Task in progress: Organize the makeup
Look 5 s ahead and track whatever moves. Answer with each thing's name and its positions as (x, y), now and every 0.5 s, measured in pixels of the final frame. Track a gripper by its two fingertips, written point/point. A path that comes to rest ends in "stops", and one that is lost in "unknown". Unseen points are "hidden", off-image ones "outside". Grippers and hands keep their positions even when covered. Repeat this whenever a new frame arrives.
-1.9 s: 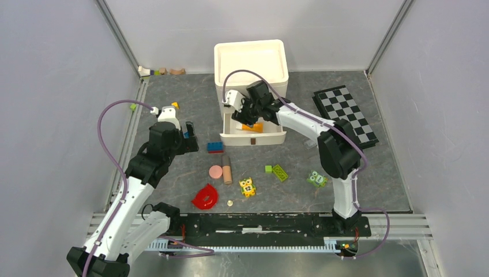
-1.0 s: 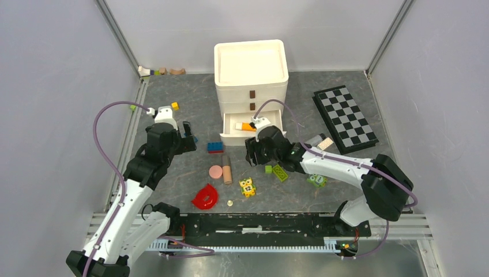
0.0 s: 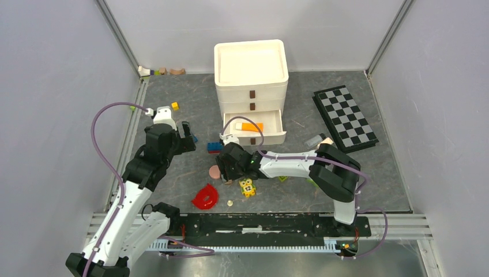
beige foundation tube: (227, 170) hidden hidden hidden hidden (246, 130) stops
robot's right gripper: (222, 176)/(234, 172) (228, 174)/(234, 171) (242, 168)/(247, 164) (246, 145)/(249, 139) (246, 123)/(246, 116) (253, 125)/(253, 119) (251, 129)/(251, 123) (251, 131)/(251, 121) (251, 123)/(252, 111) (266, 128)/(272, 116) (297, 125)/(314, 123)

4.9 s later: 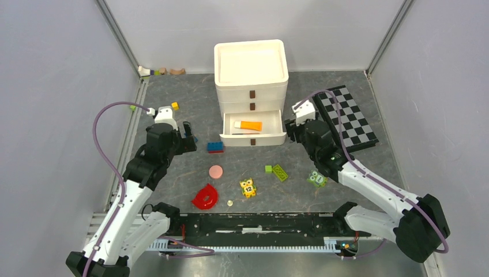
clear bottle with black cap: hidden hidden (315, 141) (315, 141) (315, 141) (314, 139) (301, 122) (273, 113) hidden hidden hidden
robot's right gripper: (289, 125)/(306, 119) (303, 126)/(320, 131) (307, 125)/(321, 138) (308, 132)/(320, 145) (307, 139)/(316, 148) (310, 139)/(315, 144) (309, 122)/(315, 125) (263, 121)/(269, 117) (258, 119)/(261, 113) (267, 128)/(268, 121) (268, 129)/(269, 123)

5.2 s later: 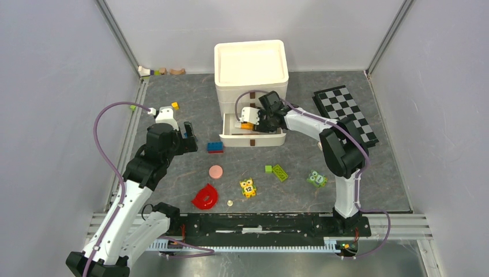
robot's left gripper: (171, 140)/(194, 137) (171, 140)/(194, 137) (172, 140)/(195, 137) (173, 141)/(196, 139) (171, 139)/(194, 137) (163, 131)/(187, 127) (172, 136)/(195, 133) stops
robot's right gripper: (267, 129)/(268, 119) (263, 119)/(266, 107) (270, 118)/(277, 105) (299, 111)/(316, 107) (293, 125)/(310, 125) (275, 120)/(290, 122) (265, 117)/(277, 121) (254, 102)/(262, 107) (247, 129)/(257, 128) (251, 147)/(263, 147) (251, 137)/(263, 137)

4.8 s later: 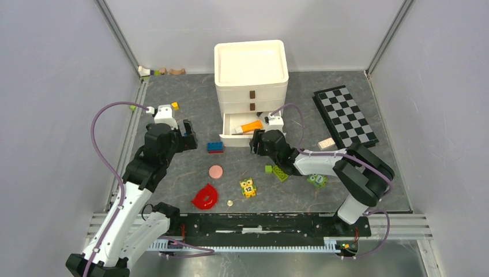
orange tube with white cap: (249, 127) (249, 118) (249, 115) hidden hidden hidden hidden hidden hidden hidden hidden
white drawer with brown handle: (253, 129) (253, 120) (252, 114) (252, 112) stops
robot's right gripper: (251, 142)/(263, 141) (250, 128)/(262, 127) (254, 120)/(261, 121) (254, 118)/(260, 118) (255, 115)/(261, 115) (255, 113)/(260, 113) (257, 108)/(266, 108) (248, 98)/(258, 98) (247, 97)/(256, 99) stops

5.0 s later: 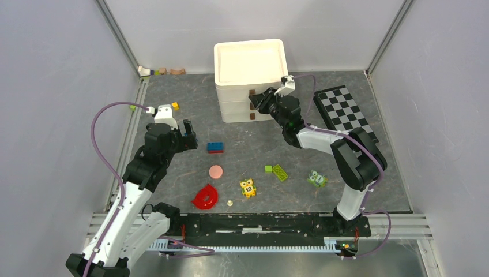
white drawer with brown handle: (251, 83) (251, 83) (252, 89) (253, 98) (254, 105) stops
thin brown makeup pencil: hidden hidden (253, 86) (254, 95) (255, 102) stops
small pink patterned packet: hidden hidden (243, 91) (244, 100) (244, 108) stops
robot's left gripper: (171, 136)/(194, 133) (171, 136)/(194, 133) (171, 136)/(194, 133) (171, 136)/(194, 133) (171, 136)/(194, 133) (171, 136)/(194, 133) (172, 138)/(195, 136) (184, 155)/(205, 150) (199, 172)/(221, 169) (203, 174)/(224, 171) (204, 176)/(223, 173)
robot's right gripper: (250, 95)/(253, 96) (251, 96)/(251, 96) (253, 103)/(253, 103) (253, 114)/(253, 114) (254, 124)/(254, 124) (255, 126)/(255, 126) (263, 138)/(271, 135) (278, 156)/(287, 153) (282, 163)/(294, 159) (284, 169)/(302, 164) (286, 171)/(304, 166)

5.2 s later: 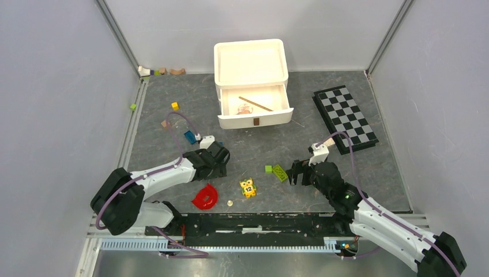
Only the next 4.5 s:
robot's left gripper: (204, 175)/(221, 172) (207, 174)/(220, 172) (199, 155)/(213, 152) (211, 107)/(227, 108) (233, 100)/(248, 103) (234, 103)/(248, 105) (232, 103)/(245, 106) (235, 105)/(250, 108) (234, 105)/(253, 109) (234, 96)/(254, 100)
robot's right gripper: (286, 171)/(305, 166) (288, 172)/(307, 167) (290, 171)/(309, 167) (292, 172)/(311, 168) (294, 173)/(313, 169) stops

